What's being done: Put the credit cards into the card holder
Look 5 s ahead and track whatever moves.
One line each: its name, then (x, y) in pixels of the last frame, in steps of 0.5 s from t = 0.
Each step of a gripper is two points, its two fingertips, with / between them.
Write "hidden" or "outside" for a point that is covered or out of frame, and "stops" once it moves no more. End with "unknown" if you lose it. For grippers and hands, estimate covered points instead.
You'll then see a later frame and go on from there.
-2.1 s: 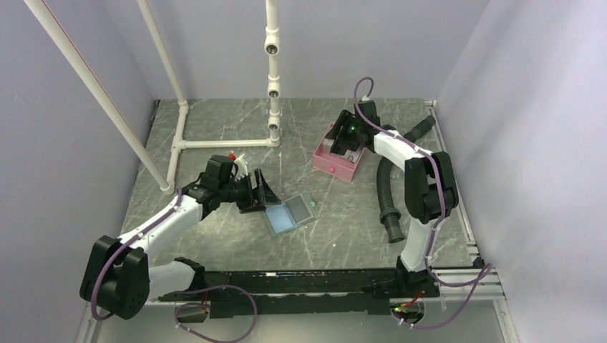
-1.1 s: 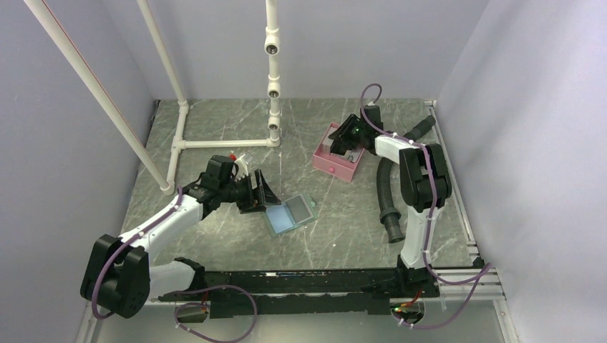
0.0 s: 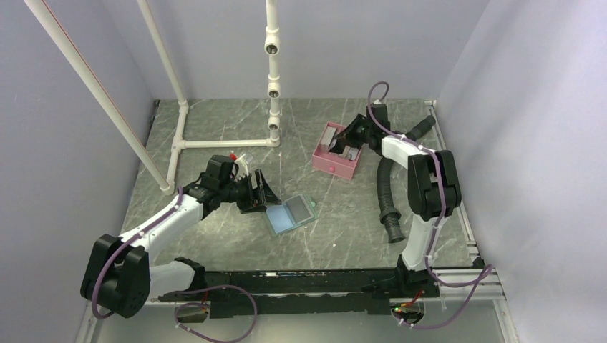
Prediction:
silver credit card: (334, 144) (333, 143) (298, 188) (291, 211) (287, 220) (287, 220) (287, 221) (287, 218) (287, 214) (289, 213) (293, 211)
robot's left gripper: (267, 208)/(280, 202) (281, 195)/(290, 186) (290, 192)/(292, 184) (288, 207)/(288, 207) (282, 220)/(282, 220) (282, 218)/(282, 218) (284, 220)/(284, 220) (283, 218)/(283, 218) (282, 213)/(282, 213) (282, 211)/(282, 211) (288, 210)/(288, 210)
robot's right gripper: (336, 137)/(336, 138) (339, 145)/(339, 145) (303, 187)/(303, 187) (298, 197)/(302, 198) (303, 209)/(303, 209) (303, 208)/(303, 208) (303, 208)/(303, 208) (302, 208)/(303, 208) (302, 208)/(303, 208) (301, 209)/(302, 209) (305, 206)/(309, 206)

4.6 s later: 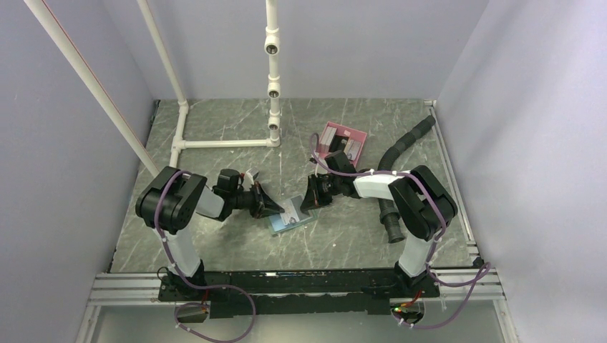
robot's left gripper: (284, 210)/(284, 210) (289, 209)/(289, 209) (289, 209)/(296, 204) (291, 206)/(299, 202) (284, 211)/(297, 205) (289, 212)/(304, 209) (292, 211)/(306, 208) (287, 209)/(302, 205) (282, 213)/(296, 208) (290, 213)/(304, 209) (270, 209)/(284, 205)
robot's right gripper: (301, 209)/(302, 209) (308, 207)/(311, 207) (307, 208)/(308, 208) (306, 209)/(306, 209) (304, 210)/(305, 210) (305, 210)/(305, 210) (305, 210)/(305, 210) (304, 210)/(306, 210) (305, 210)/(307, 210) (305, 210)/(307, 210) (309, 192)/(317, 191)

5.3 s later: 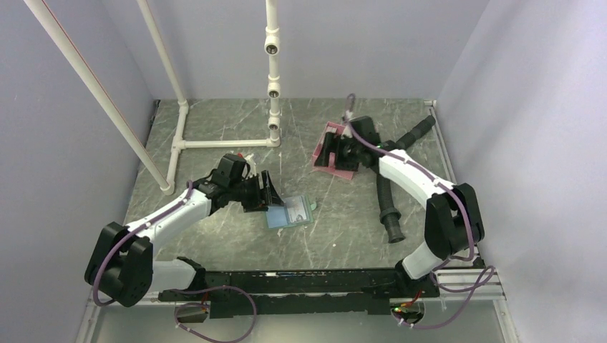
silver credit card: hidden hidden hidden hidden (328, 141) (327, 148) (298, 200) (297, 211) (296, 215) (292, 212) (289, 211)
robot's left gripper: (269, 208)/(283, 203) (268, 213)/(282, 208) (268, 214)/(282, 209) (269, 214)/(283, 210) (270, 214)/(283, 209) (267, 212)/(281, 207) (259, 218)/(272, 211) (261, 221)/(270, 216) stops
robot's right gripper: (316, 164)/(335, 167) (324, 141)/(337, 148) (325, 138)/(332, 143) (327, 138)/(331, 141) (330, 139)/(331, 139) (338, 138)/(339, 138) (302, 202)/(302, 202) (302, 215)/(302, 215) (304, 216)/(304, 216) (297, 212)/(297, 212) (291, 211)/(291, 211)

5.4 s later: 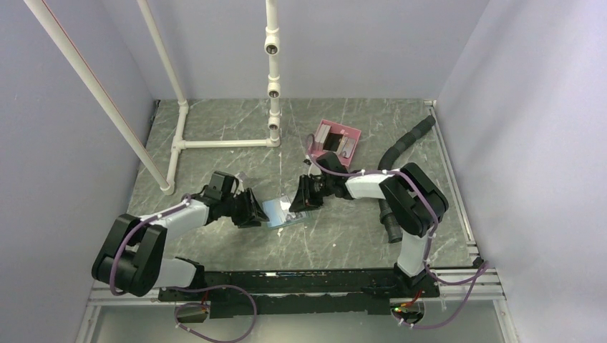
green card holder with blue sleeves: (285, 211) (286, 211) (286, 211) (288, 211) (288, 210) (288, 209) (290, 205) (294, 199) (299, 202) stops
robot's left gripper: (260, 223)/(268, 218) (259, 221)/(260, 220) (260, 218)/(263, 216) (258, 218)/(260, 217) (264, 214)/(266, 213) (260, 221)/(267, 213) (274, 213)/(278, 204) (285, 201)/(294, 195) (295, 203)/(304, 198) (298, 208)/(301, 206) (297, 209)/(299, 207)
robot's right gripper: (290, 209)/(293, 210) (293, 208)/(295, 208) (282, 213)/(284, 213) (281, 209)/(290, 209) (276, 209)/(287, 209) (294, 201)/(306, 199) (293, 207)/(302, 206) (292, 207)/(303, 208) (316, 192)/(330, 194) (314, 199)/(324, 199) (316, 193)/(317, 193)

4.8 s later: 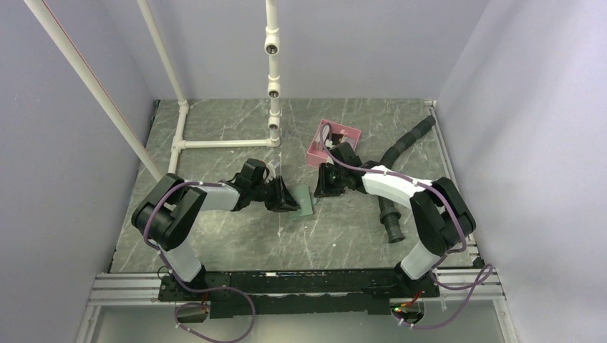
robot's right gripper: (315, 195)/(319, 195) (316, 194)/(316, 194) (309, 197)/(310, 197) (307, 199)/(307, 199) (312, 201)/(312, 201) (310, 200)/(310, 200) (307, 201)/(307, 201) (305, 201)/(305, 201) (305, 203)/(305, 203) stops

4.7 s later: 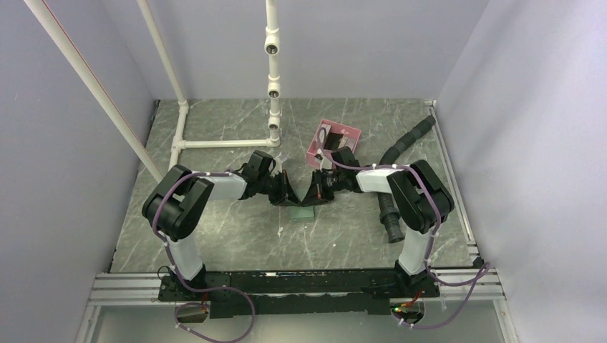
robot's left gripper: (300, 204)/(300, 204) (299, 203)/(299, 203) (288, 201)/(292, 201) (295, 198)/(295, 198) stops
robot's right gripper: (303, 205)/(303, 205) (302, 205)/(302, 205) (300, 206)/(300, 206) (304, 197)/(310, 198) (298, 197)/(308, 195) (305, 197)/(311, 195) (310, 196)/(311, 195) (311, 196)/(311, 196) (312, 196)/(312, 196) (307, 196)/(308, 196) (307, 200)/(307, 200)

